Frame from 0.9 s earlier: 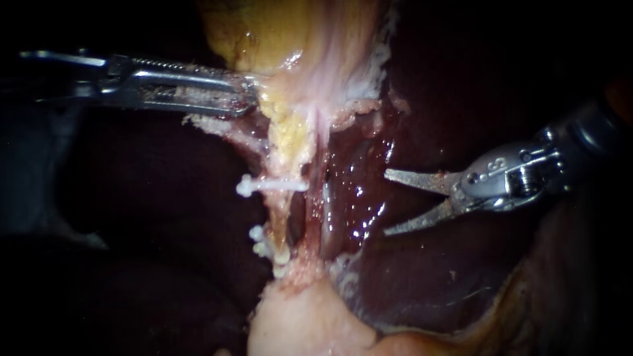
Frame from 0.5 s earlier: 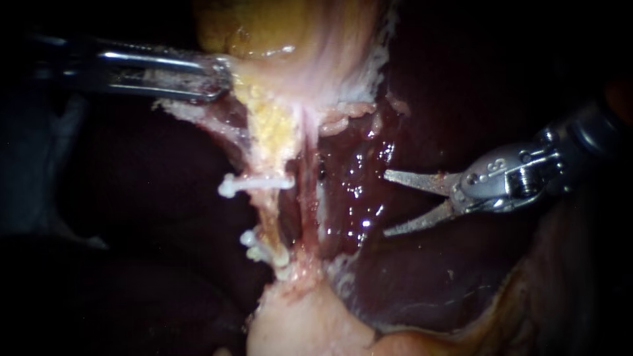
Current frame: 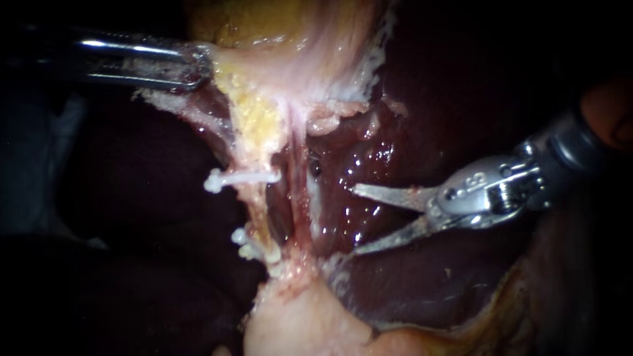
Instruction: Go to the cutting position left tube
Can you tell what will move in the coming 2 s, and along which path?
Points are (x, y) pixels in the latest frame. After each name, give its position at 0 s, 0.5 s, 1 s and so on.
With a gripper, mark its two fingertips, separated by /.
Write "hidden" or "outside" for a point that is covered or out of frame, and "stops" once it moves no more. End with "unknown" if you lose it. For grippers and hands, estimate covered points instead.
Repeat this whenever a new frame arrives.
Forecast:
right gripper: (352, 189)/(353, 251) (284, 198)/(280, 260) (279, 183)/(274, 240) (256, 196)/(228, 244) (191, 194)/(184, 247)

